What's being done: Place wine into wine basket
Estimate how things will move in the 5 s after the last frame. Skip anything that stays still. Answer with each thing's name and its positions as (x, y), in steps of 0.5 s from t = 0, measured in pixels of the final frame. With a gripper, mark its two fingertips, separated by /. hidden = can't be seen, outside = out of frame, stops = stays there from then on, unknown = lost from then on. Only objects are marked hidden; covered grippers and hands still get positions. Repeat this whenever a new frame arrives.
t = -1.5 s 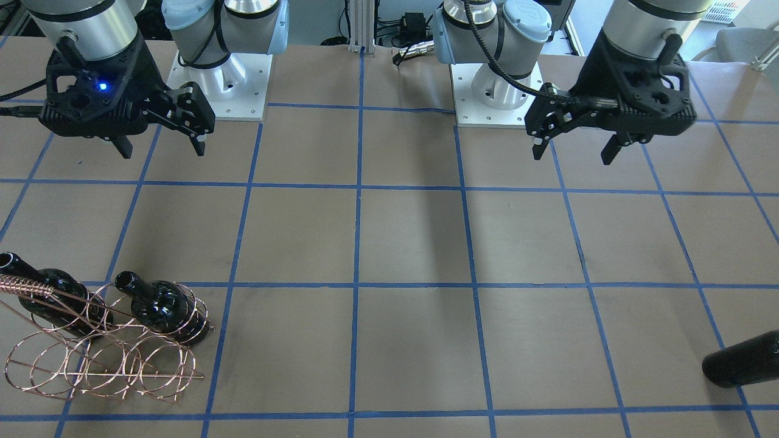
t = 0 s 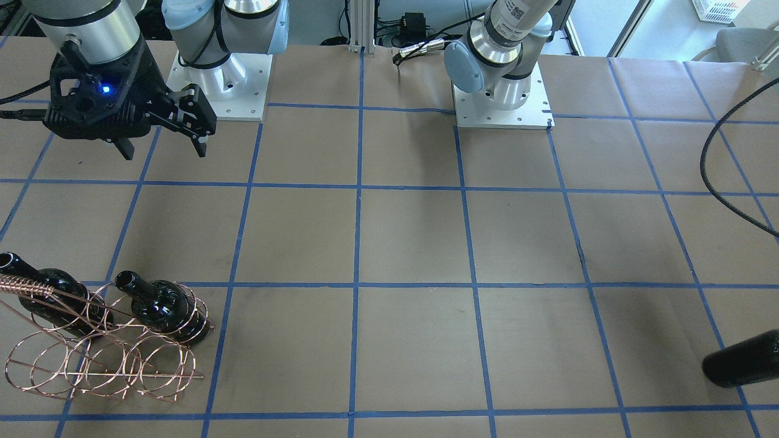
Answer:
dark wine bottle: (756, 358) (756, 358) (756, 358) (756, 358) (756, 358) (759, 358) (761, 359) (744, 346) (715, 325) (599, 271) (547, 246)
robot's left gripper: outside outside outside outside outside outside outside outside outside/(774, 309) (660, 247)/(640, 249) (561, 196)/(543, 200)

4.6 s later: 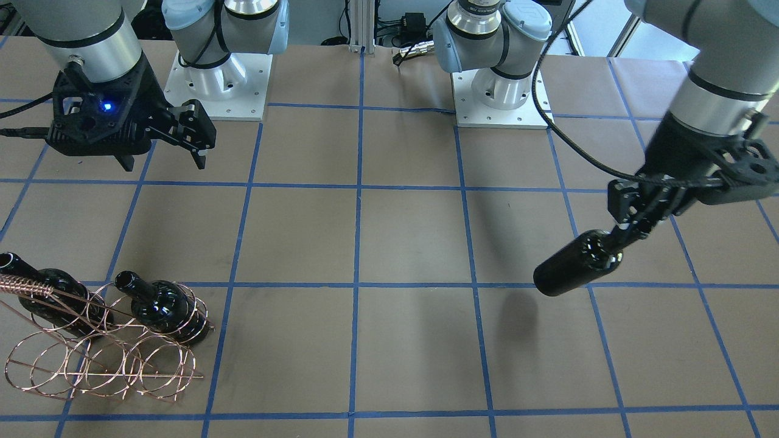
dark wine bottle: (579, 262) (540, 243) (502, 224) (480, 216) (477, 218) stops
robot's left gripper: (639, 236)/(619, 239) (550, 192)/(533, 196) (521, 181)/(505, 188) (512, 181)/(498, 190) (504, 185)/(492, 195) (502, 185)/(490, 194) (505, 184)/(493, 194) (504, 184)/(491, 194) stops

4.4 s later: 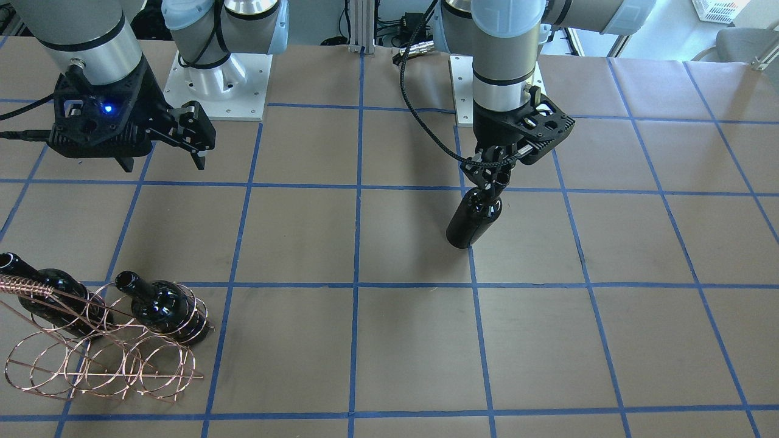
robot's left gripper: (502, 183)/(490, 193) (498, 183)/(486, 193) (498, 183)/(485, 193) (497, 183)/(485, 193) (503, 178)/(481, 195) (564, 170)/(530, 192) (714, 157)/(667, 170) (774, 136)/(736, 145) outside/(746, 147) outside/(745, 147) outside/(747, 146)
robot's right gripper: (202, 166)/(136, 168) (203, 166)/(137, 168) (203, 166)/(137, 168) (204, 165)/(138, 168) (203, 170)/(137, 173) (204, 181)/(138, 184) (209, 184)/(145, 189) (336, 182)/(275, 188) (442, 152)/(386, 159) (480, 119)/(428, 125) (503, 129)/(452, 137)

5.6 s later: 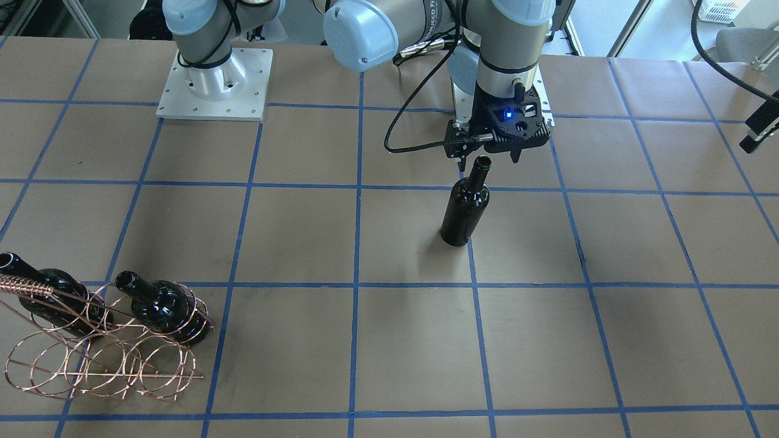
dark wine bottle: (465, 208) (465, 208) (465, 208) (465, 208) (466, 208) (463, 209) (450, 210) (391, 207) (299, 201) (197, 193) (96, 185)
robot's left gripper: outside/(746, 150) outside/(746, 150) outside/(746, 150) outside/(745, 150) outside/(745, 150) outside/(744, 150) outside/(738, 151) (749, 132)/(695, 140) (652, 120)/(595, 130) (548, 138)/(489, 145) (532, 149)/(472, 154)
robot's right gripper: (512, 157)/(464, 165) (507, 163)/(462, 172) (501, 168)/(463, 175) (499, 171)/(462, 178) (491, 176)/(468, 180) (488, 176)/(472, 180) (473, 180)/(456, 184) (412, 172)/(393, 177) (287, 145)/(264, 150) (145, 112)/(118, 117) (55, 123)/(25, 128)

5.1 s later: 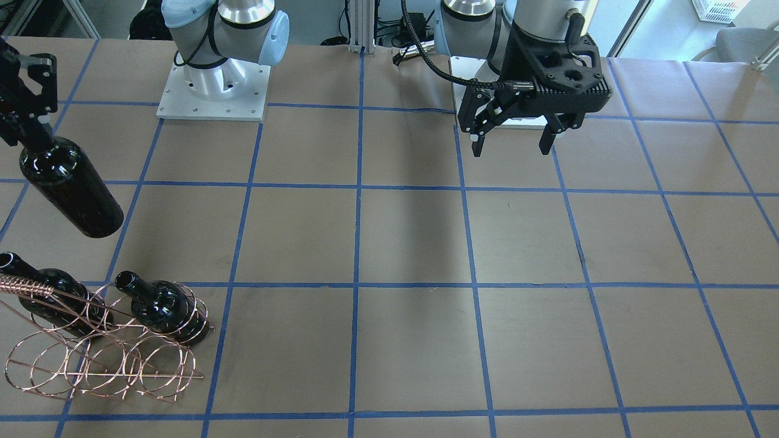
dark wine bottle: (68, 183) (71, 221) (74, 258) (79, 264) (81, 269) (75, 279) (79, 284) (83, 289) (87, 293) (91, 295) (95, 297)
robot's left gripper: (539, 150)/(478, 153) (558, 149)/(497, 149) stops
robot's right gripper: (49, 136)/(19, 141) (49, 188)/(20, 193) (54, 222)/(26, 226) (63, 235)/(36, 239) (68, 241)/(41, 246) (60, 246)/(33, 250) (64, 257)/(37, 262) (70, 263)/(44, 268) (78, 270)/(53, 275) (84, 274)/(59, 279) (88, 277)/(65, 283)

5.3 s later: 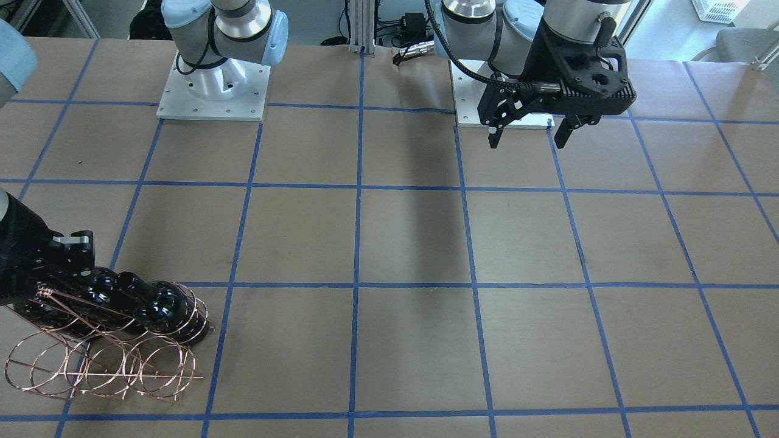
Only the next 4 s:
robot's right gripper: (92, 280)/(69, 286) (98, 286)/(75, 291) (98, 287)/(75, 292) (99, 277)/(54, 287) (86, 209)/(9, 219) (134, 139)/(63, 135) (191, 134)/(123, 127) (204, 135)/(137, 129) (210, 133)/(142, 132)

